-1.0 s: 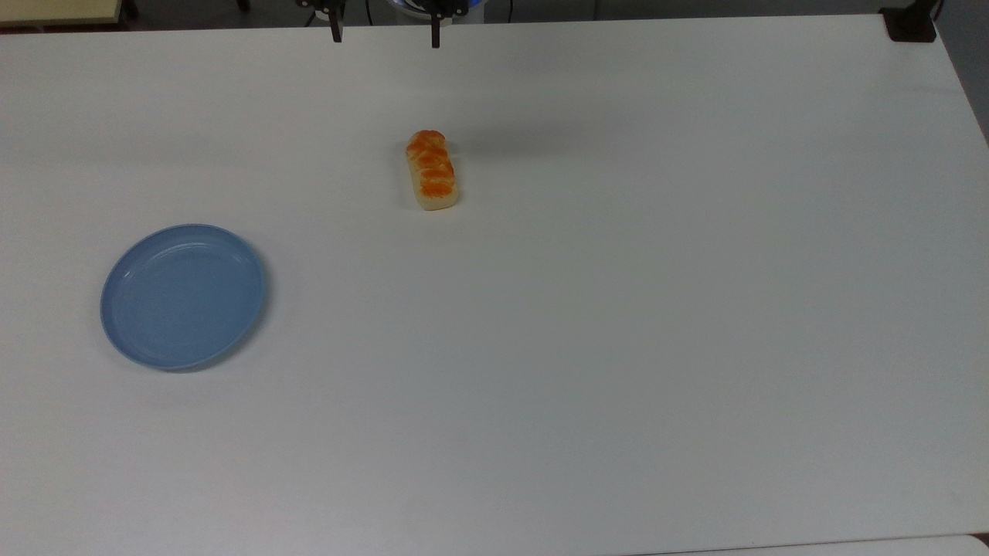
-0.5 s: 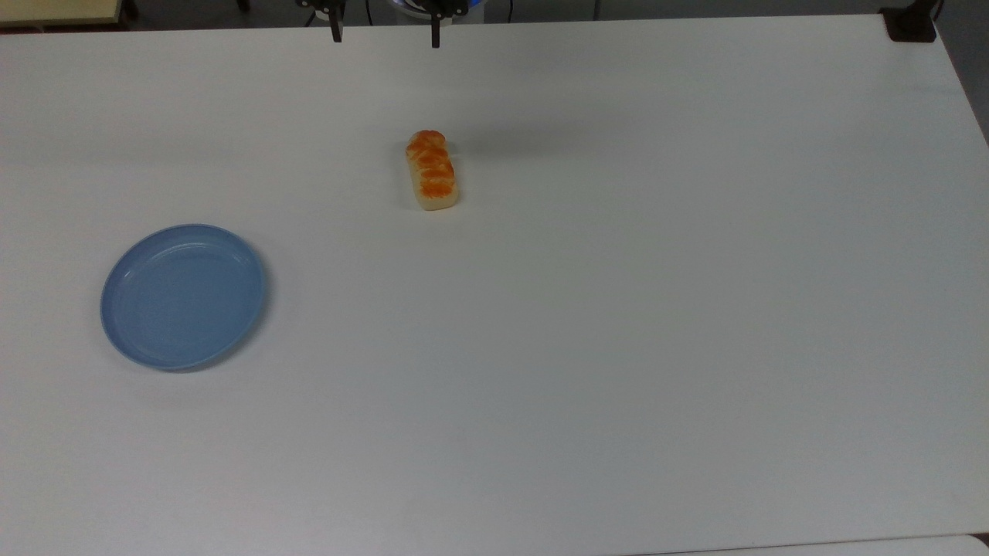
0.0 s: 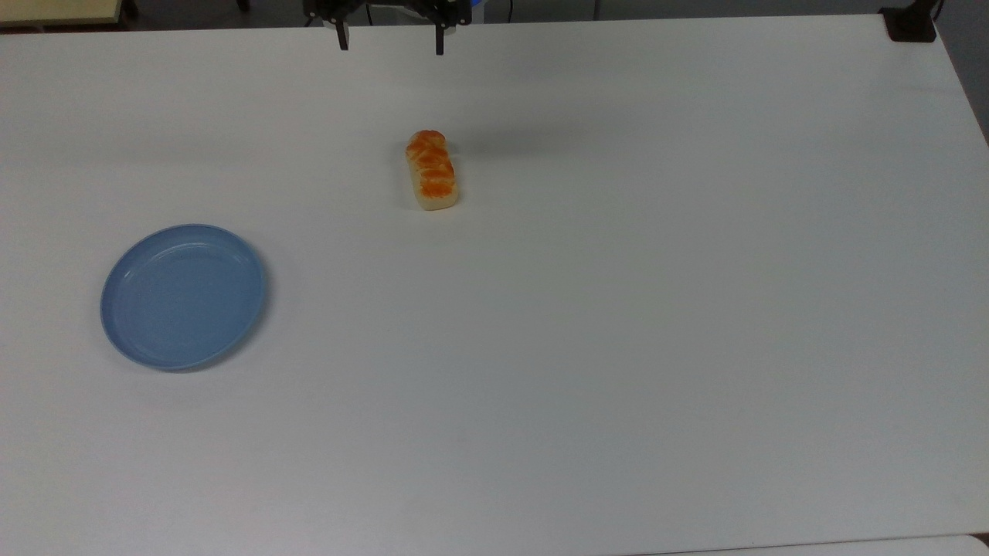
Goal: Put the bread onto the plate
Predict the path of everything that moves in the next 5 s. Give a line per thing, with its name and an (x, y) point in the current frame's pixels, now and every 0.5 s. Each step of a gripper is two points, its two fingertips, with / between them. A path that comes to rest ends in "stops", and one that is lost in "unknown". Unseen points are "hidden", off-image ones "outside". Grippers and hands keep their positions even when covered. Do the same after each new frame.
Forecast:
golden bread loaf: (433, 170) (433, 170) (433, 170) (434, 170) (440, 168) (416, 170) (287, 196) (190, 237) (190, 274) (196, 293) (199, 300)
gripper: (348, 43)/(433, 47) (392, 103)/(469, 102) (415, 161)/(483, 158) (411, 174)/(473, 170) (421, 182)/(463, 179) (403, 183)/(430, 182) (281, 207)/(311, 206) (178, 253)/(209, 251) (181, 288)/(212, 287) (171, 299)/(227, 299) (143, 286)/(220, 289)

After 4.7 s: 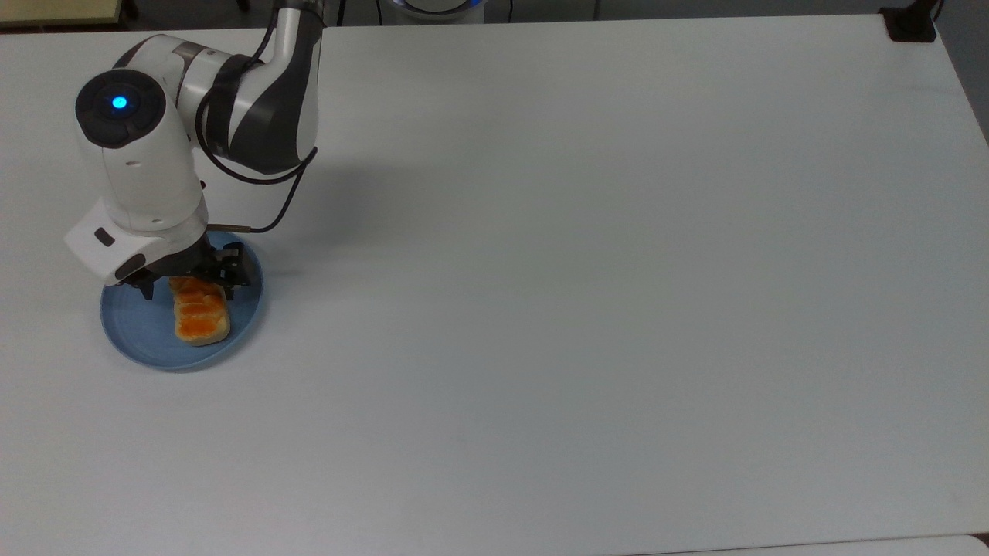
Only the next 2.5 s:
gripper: (157, 296)/(230, 298) (174, 248)/(253, 258) (316, 127)/(401, 139) (361, 30)/(447, 37) stops

